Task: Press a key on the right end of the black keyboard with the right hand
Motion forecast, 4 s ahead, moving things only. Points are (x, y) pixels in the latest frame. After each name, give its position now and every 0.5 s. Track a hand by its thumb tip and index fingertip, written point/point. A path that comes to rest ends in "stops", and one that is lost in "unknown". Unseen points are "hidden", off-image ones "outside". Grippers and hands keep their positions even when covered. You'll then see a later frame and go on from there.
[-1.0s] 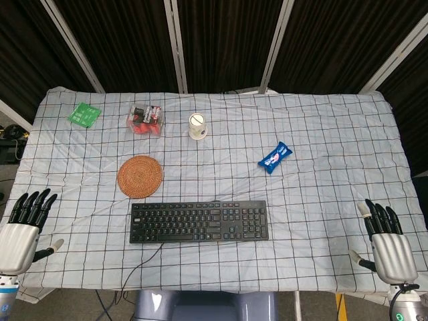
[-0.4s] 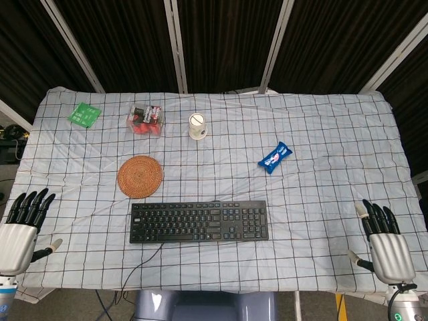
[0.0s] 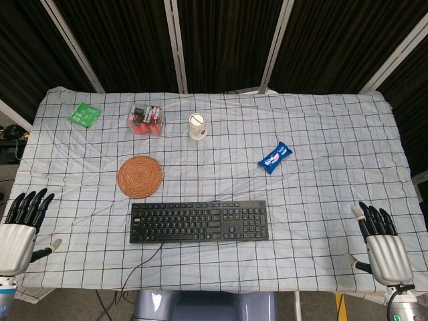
right robot hand: (347, 255)/(353, 207) (331, 257)/(334, 210) (308, 243)/(302, 212) (282, 237)/(275, 213) (264, 235)/(257, 211) (262, 232)/(256, 210) (261, 231)/(255, 210) (259, 232)/(255, 210) (258, 226)/(253, 203)

